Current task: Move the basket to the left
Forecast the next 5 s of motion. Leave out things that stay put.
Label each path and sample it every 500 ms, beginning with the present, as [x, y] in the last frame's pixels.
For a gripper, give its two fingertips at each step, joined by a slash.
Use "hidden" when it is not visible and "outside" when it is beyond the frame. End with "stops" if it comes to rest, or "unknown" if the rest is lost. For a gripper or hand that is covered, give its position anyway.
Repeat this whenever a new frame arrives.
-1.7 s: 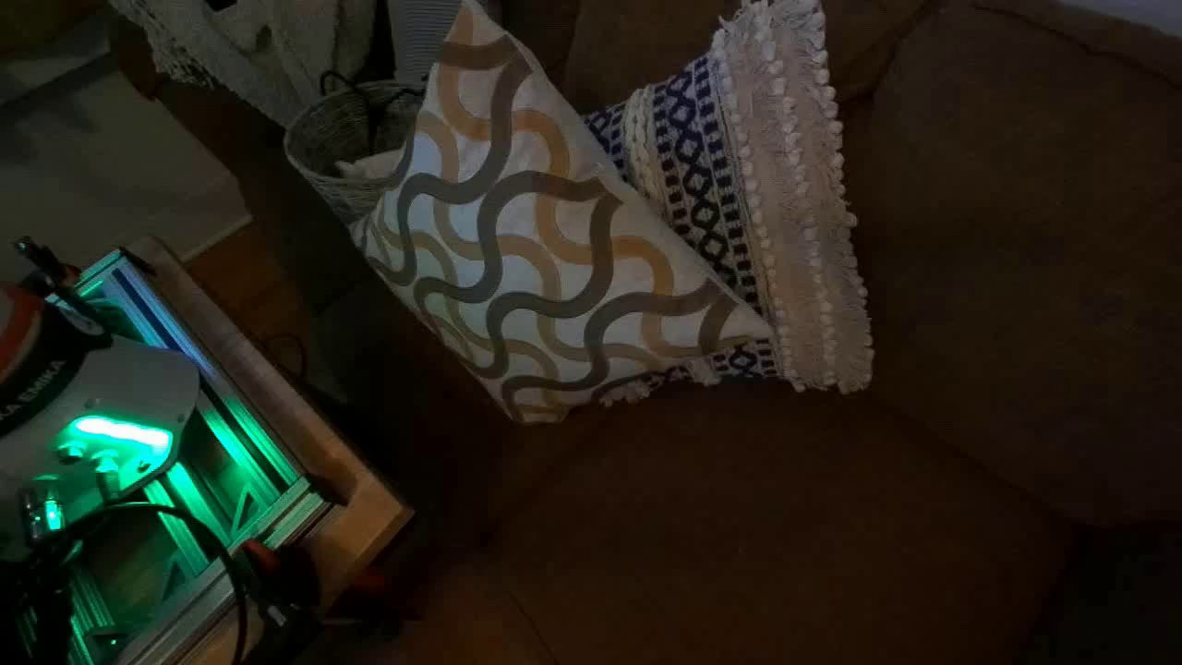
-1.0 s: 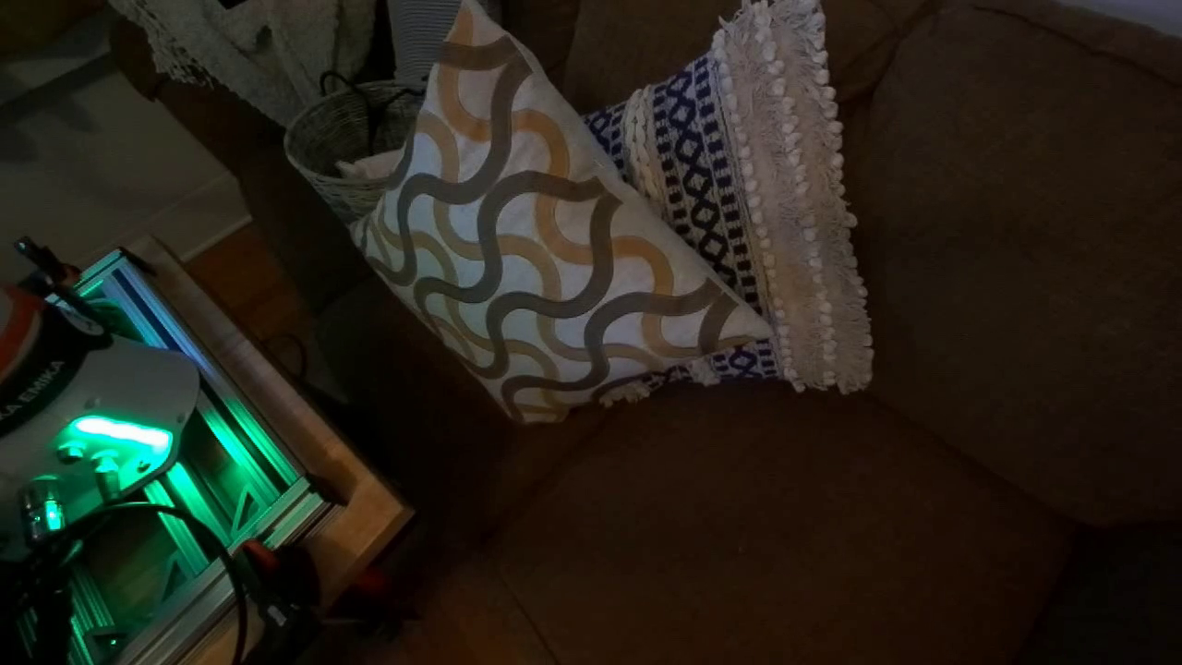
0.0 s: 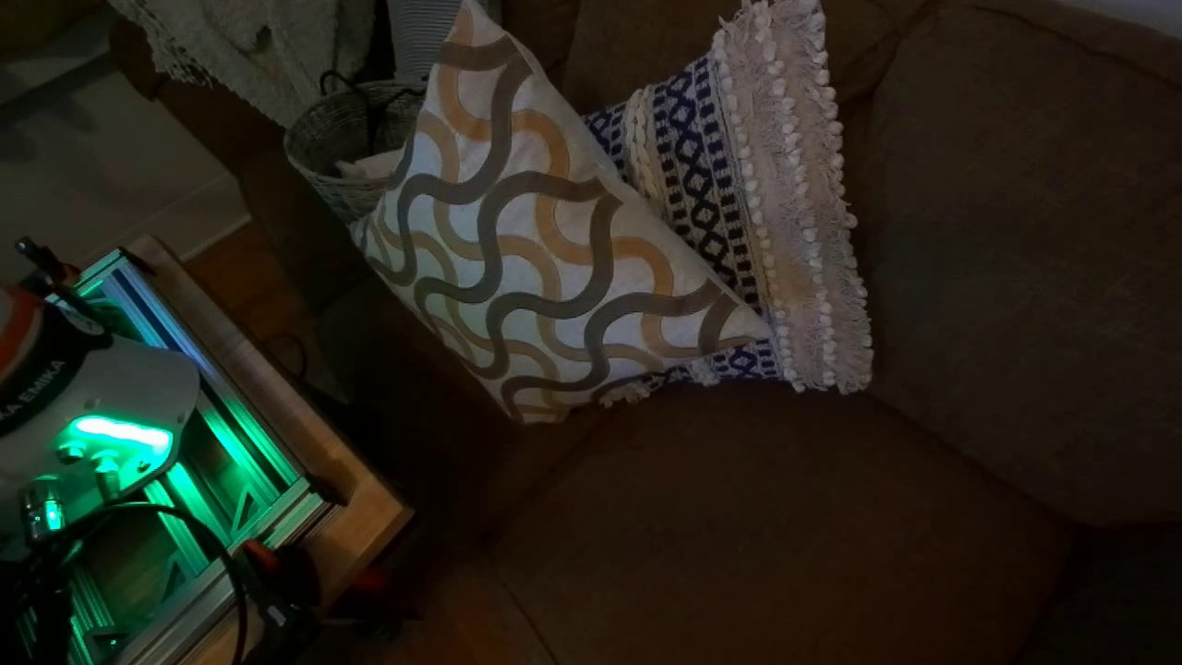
gripper: outside outside outside outside outside outside outside [365, 10]/[312, 18] [341, 28]/[299, 45] [394, 47]/[364, 67] [384, 26]/[368, 53]

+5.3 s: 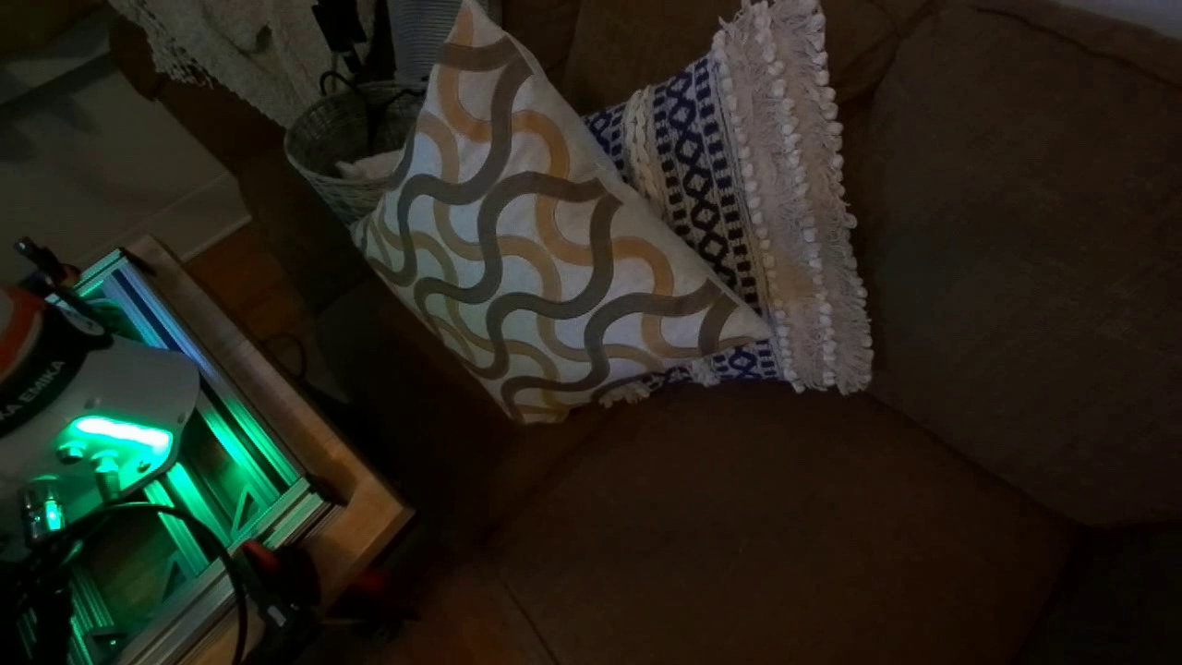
woven wicker basket: [366, 157] [366, 157] [367, 155] [367, 155] [366, 158] [361, 160] [362, 155] [350, 143] [272, 98] [235, 65] [266, 78]
pillow with wavy gray and gold pattern: [532, 242] [532, 242] [530, 238] [530, 238] [530, 238] [528, 236] [526, 236] [522, 229] [510, 224] stops
gripper: [360, 45]/[357, 70] [357, 68]/[362, 91] [368, 65]/[375, 88] [372, 57]/[382, 80] [376, 90]/[385, 111] [359, 121]/[366, 128] [354, 114]/[356, 115] [332, 98]/[335, 99] [219, 36]/[222, 38] [175, 4]/[176, 4] [215, 25]/[217, 26]

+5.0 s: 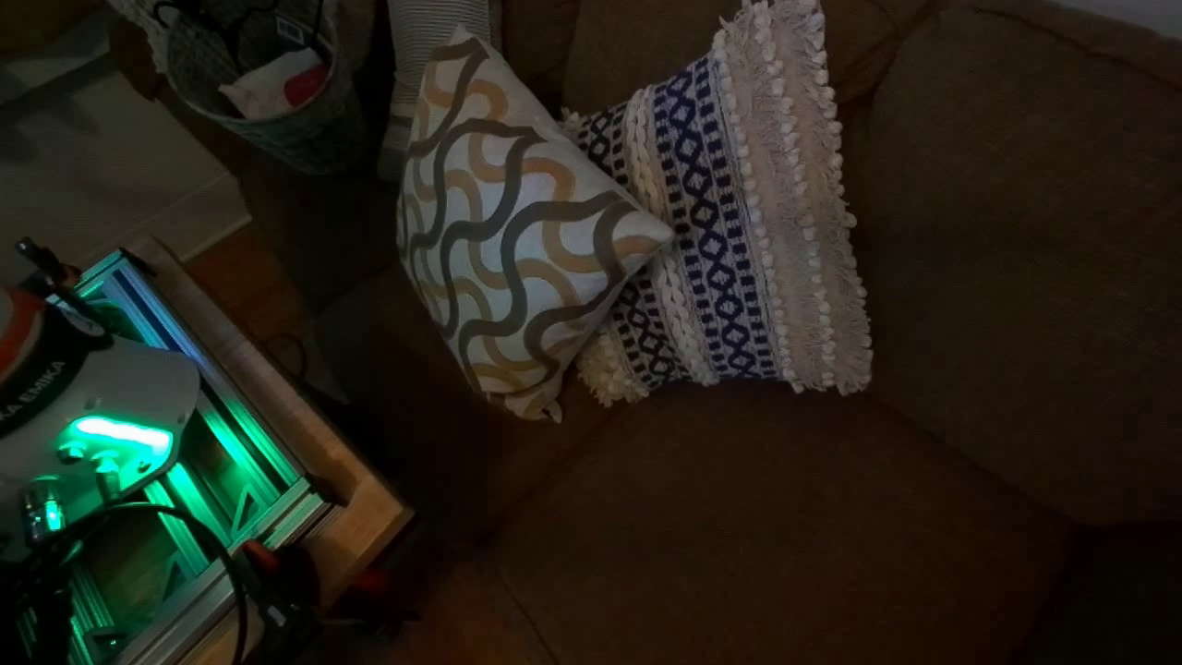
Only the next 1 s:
woven wicker basket: [266, 78] [269, 98] [284, 102]
gripper: [215, 25]/[217, 26] [219, 62]/[221, 63] [235, 40]/[243, 41]

